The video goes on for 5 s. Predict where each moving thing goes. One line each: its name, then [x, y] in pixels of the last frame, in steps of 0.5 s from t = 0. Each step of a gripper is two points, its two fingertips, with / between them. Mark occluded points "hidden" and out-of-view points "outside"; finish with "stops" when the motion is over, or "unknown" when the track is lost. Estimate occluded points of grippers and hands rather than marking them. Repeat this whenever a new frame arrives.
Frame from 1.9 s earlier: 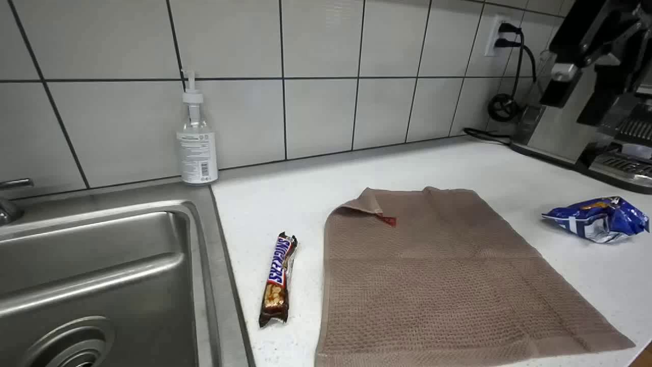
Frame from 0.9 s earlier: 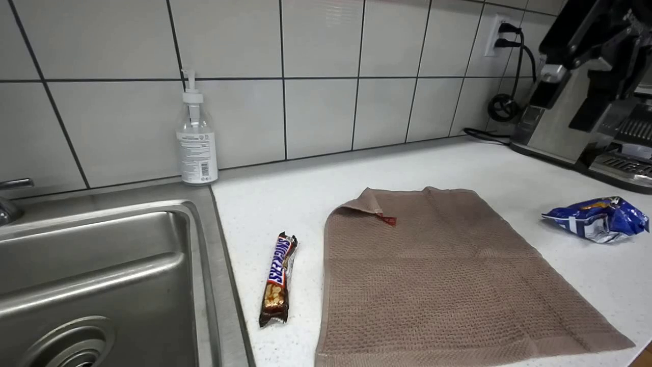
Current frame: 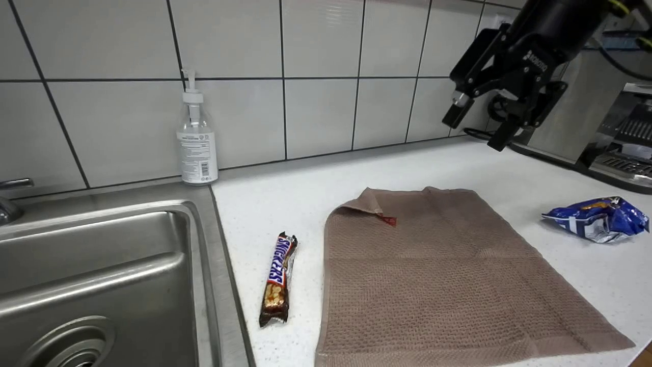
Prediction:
gripper: [491, 147]/[452, 128] [455, 163]/[414, 147] [429, 183]/[387, 167] [410, 195]/[369, 181] [399, 206]/[360, 192] [389, 212]/[351, 198] [383, 208]/[345, 193] [374, 205]/[337, 189] [368, 205]/[331, 189] [362, 205]/[332, 192] [349, 204]/[340, 201]

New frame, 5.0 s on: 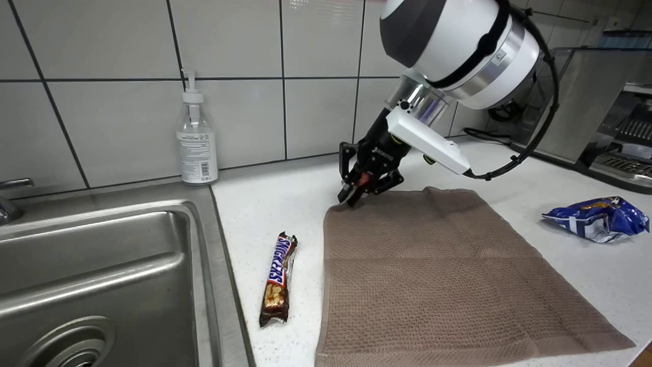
brown towel: [448, 279] [448, 279] [448, 279] [448, 278] [448, 277] [449, 278] [451, 279] [454, 281] [456, 283] [459, 284] [463, 285]
gripper: [349, 204]/[340, 201] [345, 203]/[344, 202] [347, 197]/[346, 197] [350, 191]/[349, 190] [358, 186]/[357, 186] [372, 182]/[371, 182] [392, 185]/[391, 184] [414, 188]/[413, 187] [442, 194]/[441, 193] [460, 203]/[459, 202] [482, 212]/[481, 212]

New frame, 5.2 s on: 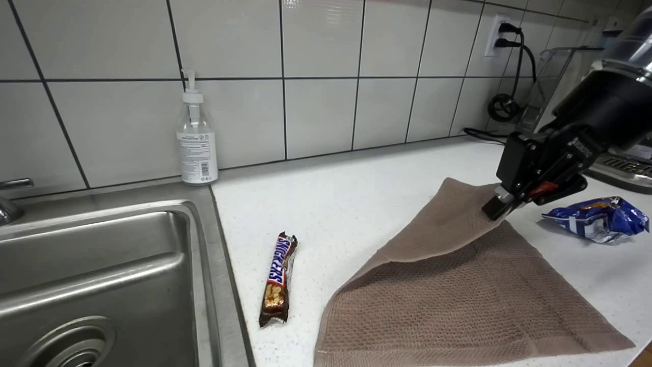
brown towel: [465, 285] [468, 287] [470, 289] [472, 290] [473, 291] [474, 292] [476, 293] [477, 293] stops
gripper: [491, 217]/[490, 216] [508, 223]/[507, 222] [519, 233]/[518, 232] [522, 239]/[521, 238] [526, 253]/[525, 252] [532, 258]/[531, 258] [540, 262]/[539, 262] [545, 263]/[545, 263] [546, 265]/[545, 265] [547, 258]/[546, 258] [552, 255]/[551, 255]

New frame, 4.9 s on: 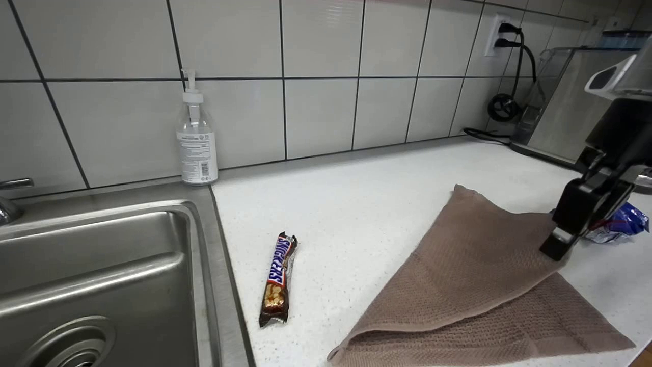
gripper: [550, 255]/[550, 255] [559, 253]/[555, 256] [572, 237]/[558, 247] [584, 220]/[566, 230] [591, 209]/[576, 219] [592, 208]/[576, 217] [574, 206]/[554, 215] [537, 199]/[508, 204] [509, 194]/[475, 196] [493, 194]/[456, 194] [484, 195]/[445, 193]

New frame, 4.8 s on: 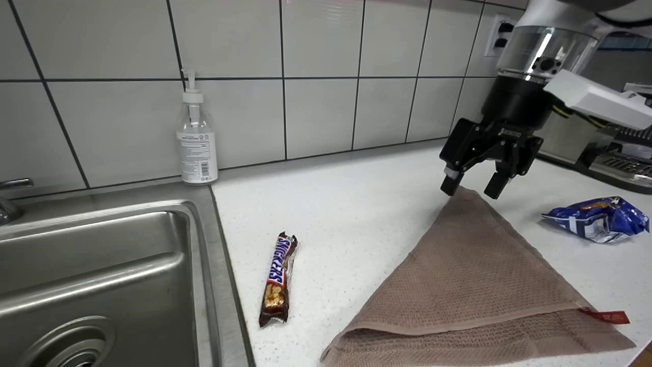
gripper: [487, 195]/[449, 194] [482, 194]/[442, 191] [483, 191]/[444, 188] [484, 190]/[444, 186] [481, 190]/[441, 185] [479, 192]/[441, 187] [474, 193]/[436, 189] [465, 195]/[438, 192] [453, 196]/[448, 195] stops

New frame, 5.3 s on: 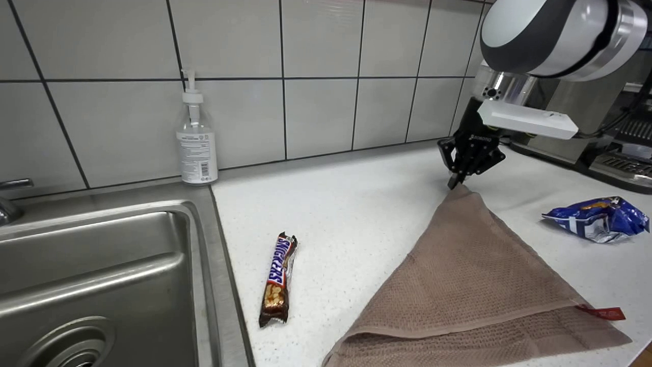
gripper: [454, 189]/[452, 189] [464, 185]/[462, 185] [478, 184]/[477, 184] [488, 180]/[487, 180] [499, 180]/[498, 180] [502, 186]/[500, 186] [496, 194]/[494, 194] [490, 201]/[488, 201] [488, 209]/[486, 209] [478, 223]/[476, 223] [467, 236]/[465, 237]

